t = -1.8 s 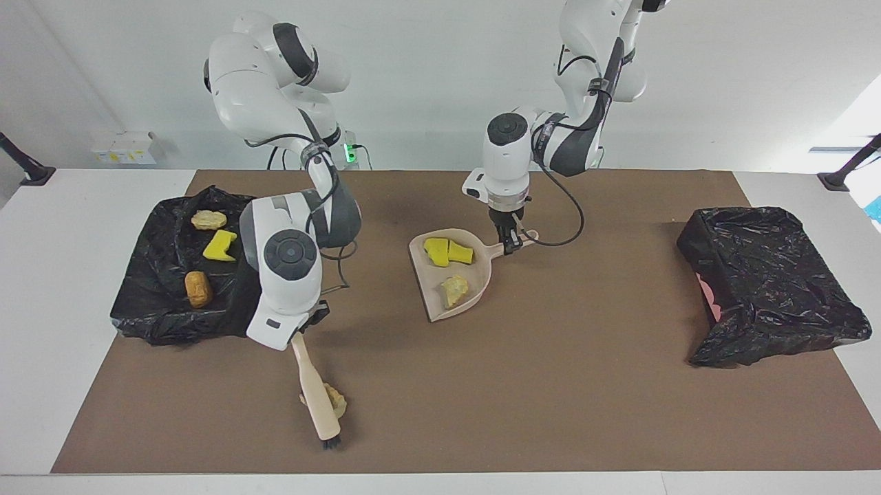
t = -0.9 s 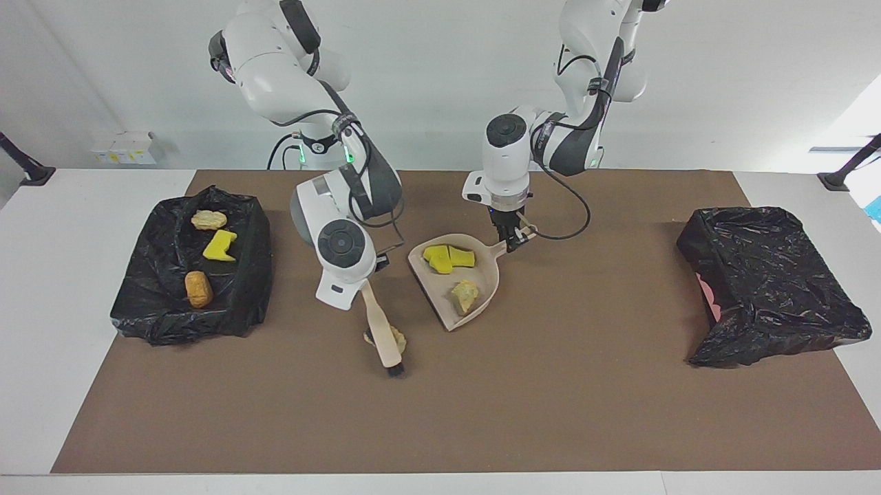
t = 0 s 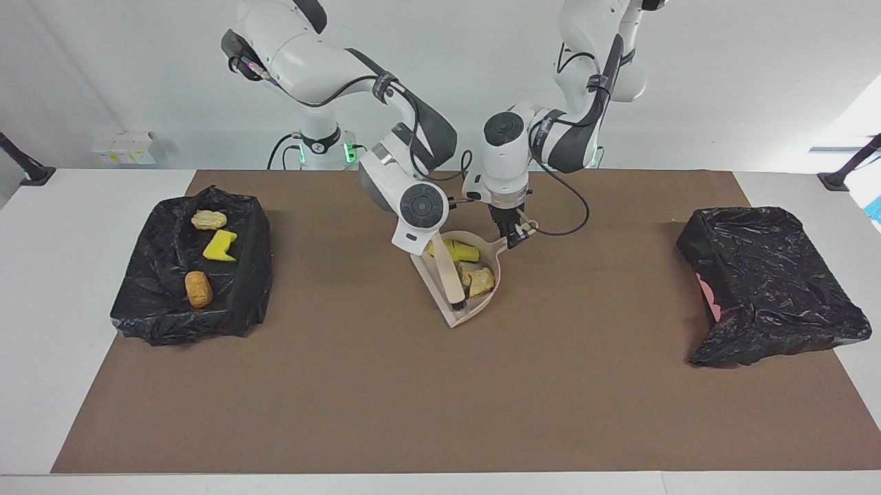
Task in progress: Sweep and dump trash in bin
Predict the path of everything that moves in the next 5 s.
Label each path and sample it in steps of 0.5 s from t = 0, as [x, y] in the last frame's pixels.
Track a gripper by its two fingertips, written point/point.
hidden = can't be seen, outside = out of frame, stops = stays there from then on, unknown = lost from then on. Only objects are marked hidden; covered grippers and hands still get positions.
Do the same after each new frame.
wooden-handled brush: [447, 269] [423, 253] [439, 241] [458, 220] [468, 207] stops
beige dustpan: [460, 275] [471, 282] [488, 290] [518, 294] [578, 285] [661, 264] [742, 241] [796, 249] [824, 247] [838, 240] [835, 227]
yellow sponge chunk: [440, 252] [449, 258] [466, 267] [499, 268] [560, 255] [641, 235] [718, 214] [769, 222] [788, 227] [788, 231] [775, 253]
yellow sponge chunk: [465, 252] [473, 261] [491, 269] [525, 272] [587, 263] [670, 246] [750, 226] [804, 229] [826, 230] [822, 231] [790, 263]
bread piece: [461, 276] [449, 288] [464, 297] [496, 300] [557, 289] [641, 268] [722, 247] [767, 255] [769, 264] [739, 271] [739, 271]
bread piece: [480, 282] [486, 290] [503, 298] [536, 305] [596, 298] [678, 280] [760, 259] [818, 262] [820, 268] [764, 282] [764, 282]
robot's left gripper: [505, 239]/[511, 247] [514, 249]/[520, 257] [527, 256]/[534, 265] [564, 265]/[570, 275] [634, 262]/[640, 273] [728, 241]/[736, 253] [814, 219]/[823, 231] [878, 217]/outside outside outside outside
robot's right gripper: [422, 215]/[432, 212] [402, 199]/[412, 195] [420, 189]/[430, 187] [445, 174]/[455, 175] [467, 165]/[476, 165] [463, 166]/[471, 166] [455, 171]/[476, 171] [443, 188]/[476, 192] [395, 214]/[431, 222] [375, 219]/[413, 227] [301, 219]/[342, 231]

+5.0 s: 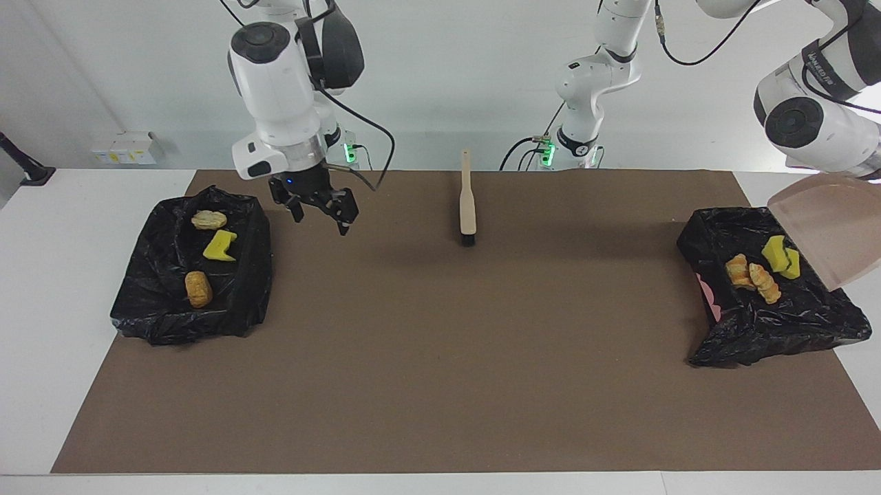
beige dustpan: [836, 227] [799, 230] [708, 251] [617, 268] [546, 275] [495, 295] [477, 309] [472, 314] stops
robot's left gripper: outside [860, 167]/[873, 178] [743, 196]/[756, 204] [643, 207]/[656, 211] [554, 209]/[568, 211] [494, 240]/[507, 241] [469, 254]/[481, 255] [461, 261]/[473, 261] [458, 263]/[486, 261] [478, 266]/[516, 262] [541, 280]/[581, 277]
robot's right gripper: [302, 220]/[344, 232] [254, 150]/[300, 162] [229, 125]/[274, 137] [215, 124]/[263, 133] [211, 132]/[259, 142] stops

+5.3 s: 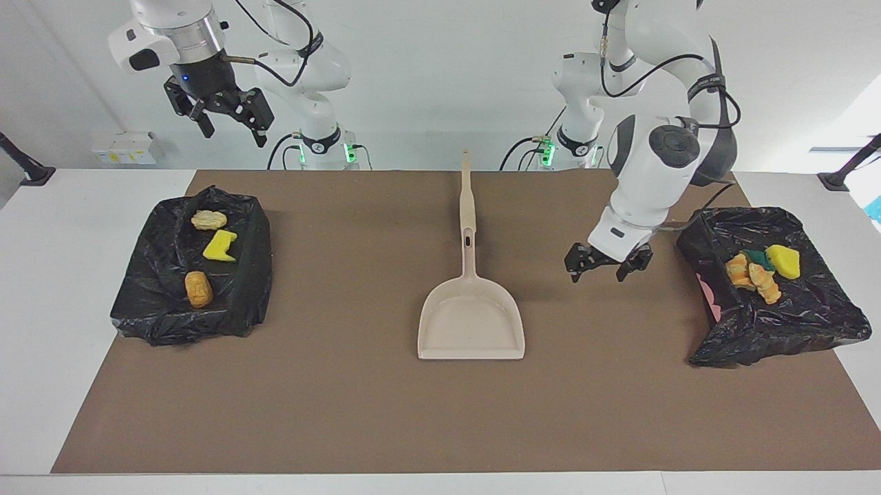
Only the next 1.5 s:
robot's left gripper: [576, 279]/[617, 278] [638, 254]/[683, 256] [643, 237]/[689, 239] [660, 217]/[706, 217]

